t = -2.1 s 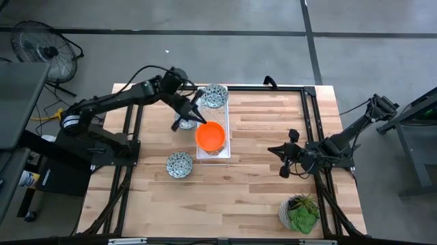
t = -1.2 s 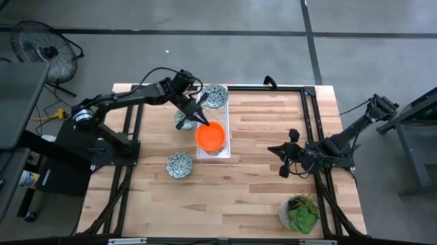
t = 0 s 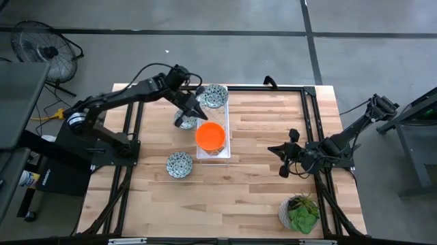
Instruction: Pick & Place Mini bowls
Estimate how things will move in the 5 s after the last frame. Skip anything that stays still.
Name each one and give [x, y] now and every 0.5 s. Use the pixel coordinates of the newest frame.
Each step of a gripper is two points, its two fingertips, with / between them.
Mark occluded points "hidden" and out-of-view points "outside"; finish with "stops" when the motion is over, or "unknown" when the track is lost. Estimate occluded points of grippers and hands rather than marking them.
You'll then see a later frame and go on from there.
robot's left gripper: [207, 119]/[207, 119] [192, 131]/[192, 131] [190, 147]/[190, 147] [190, 147]/[190, 147] [191, 147]/[191, 147] [182, 140]/[182, 140] [173, 142]/[173, 142] [170, 147]/[170, 151] [169, 148]/[172, 154] [167, 151]/[169, 157] [168, 151]/[171, 158]
robot's right gripper: [267, 149]/[267, 149] [274, 140]/[274, 140] [274, 147]/[274, 147] [273, 144]/[273, 144] stops

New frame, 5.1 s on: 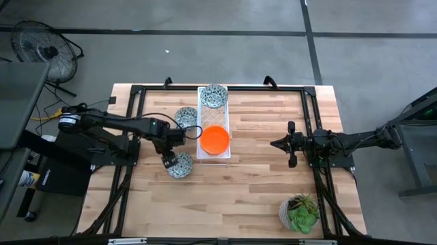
blue patterned mini bowl: [180, 165] [178, 164] [176, 164] [173, 165] [170, 167] [172, 163] [175, 153] [179, 134] [196, 115] [205, 98] [209, 89]
robot's left gripper: [168, 153]/[171, 159] [169, 154]/[172, 161] [168, 158]/[169, 162] [168, 160]/[168, 160] [167, 155]/[167, 155] [166, 155]/[166, 155] [170, 141]/[170, 141] [173, 121]/[173, 121] [191, 102]/[191, 102] [203, 85]/[203, 86] [203, 79]/[203, 79]

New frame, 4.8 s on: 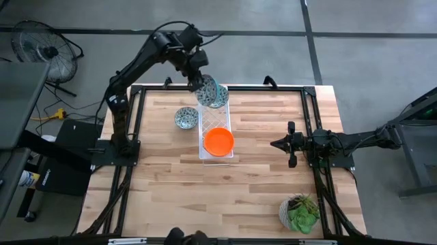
robot's left gripper: [203, 80]/[203, 80] [206, 79]/[206, 79] [204, 80]/[204, 80] [205, 78]/[205, 79] [205, 82]/[205, 82] [205, 82]/[205, 82] [206, 81]/[206, 82] [208, 81]/[208, 82] [210, 86]/[210, 87] stops

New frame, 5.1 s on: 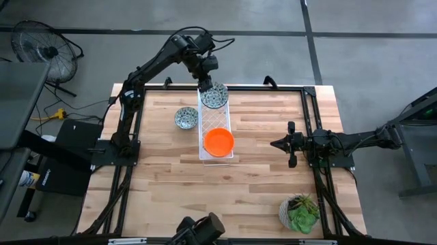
robot's left gripper: [210, 83]/[211, 86] [203, 74]/[204, 77] [199, 73]/[199, 73] [202, 69]/[202, 69] [208, 81]/[208, 81] [207, 85]/[207, 85] [208, 87]/[208, 87] [208, 89]/[208, 89] [208, 81]/[208, 81] [219, 96]/[219, 96] [219, 103]/[219, 103]

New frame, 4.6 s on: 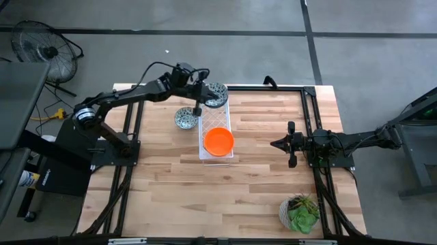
robot's left gripper: [219, 97]/[219, 97] [219, 102]/[219, 102] [222, 98]/[222, 98] [223, 97]/[223, 97] [227, 96]/[227, 96] [224, 98]/[224, 98] [225, 99]/[225, 99] [224, 99]/[224, 99] [206, 92]/[206, 92] [182, 90]/[182, 90] [172, 106]/[172, 106]

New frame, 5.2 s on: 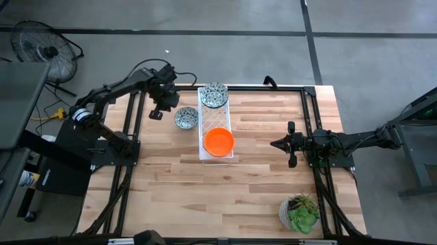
robot's left gripper: [170, 110]/[170, 110] [175, 109]/[175, 109] [175, 106]/[175, 108] [173, 106]/[175, 111] [175, 108]/[178, 112] [177, 107]/[181, 111] [178, 108]/[181, 113] [179, 109]/[182, 113] [179, 110]/[183, 114] [180, 112]/[181, 114] [180, 114]/[180, 114]

